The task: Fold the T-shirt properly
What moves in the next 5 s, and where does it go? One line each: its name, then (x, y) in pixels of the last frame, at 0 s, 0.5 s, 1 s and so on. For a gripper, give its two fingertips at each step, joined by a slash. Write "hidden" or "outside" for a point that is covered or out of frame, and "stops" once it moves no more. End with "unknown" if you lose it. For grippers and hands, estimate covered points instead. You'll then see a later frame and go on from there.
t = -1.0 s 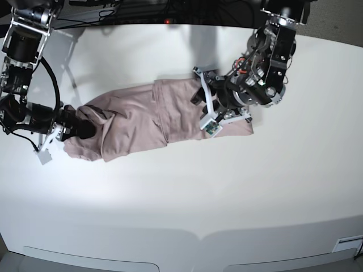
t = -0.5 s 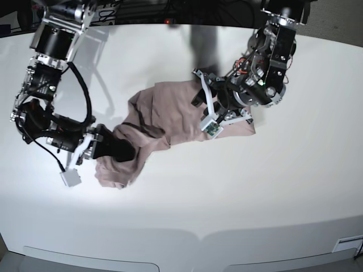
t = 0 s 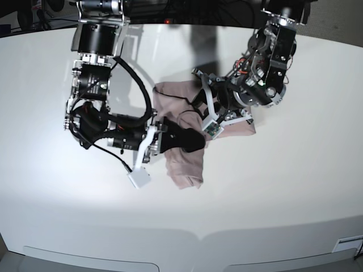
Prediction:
pink T-shirt: (197, 120) (202, 116) (205, 115) (212, 112) (221, 106) (221, 106) (221, 106) (221, 107) (219, 109) (219, 108) (217, 114)
robot's left gripper: (202, 109)/(194, 100) (216, 135)/(207, 126) (253, 175)/(244, 165) (295, 187)/(285, 179) (290, 184)/(280, 176) (295, 175)/(284, 170) (272, 126)/(259, 118) (230, 85)/(217, 78) (233, 76)/(221, 70) (237, 85)/(225, 79) (243, 111)/(233, 106)
robot's right gripper: (192, 152)/(191, 153) (195, 151)/(194, 151) (194, 152)/(194, 152) (224, 135)/(223, 135) (248, 116)/(240, 125) (221, 164)/(210, 172) (209, 171)/(198, 177) (219, 169)/(209, 177) (194, 151)/(184, 158) (189, 134)/(180, 141) (184, 112)/(175, 118)

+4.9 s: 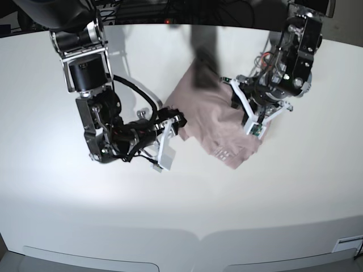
pink T-shirt: (217, 114) (214, 110) (214, 109) (213, 107) stops
robot's left gripper: (243, 108)/(232, 103) (241, 120)/(231, 114) (243, 128)/(232, 122) (255, 151)/(243, 146) (300, 137)/(288, 130) (347, 82)/(336, 75) outside outside outside outside outside
robot's right gripper: (185, 117)/(176, 123) (189, 84)/(181, 92) (192, 84)/(183, 93) (184, 133)/(173, 144) (114, 127)/(102, 134) (51, 60)/(38, 66) (46, 35)/(32, 40) (61, 22)/(51, 24) outside outside (130, 3)/(120, 5)

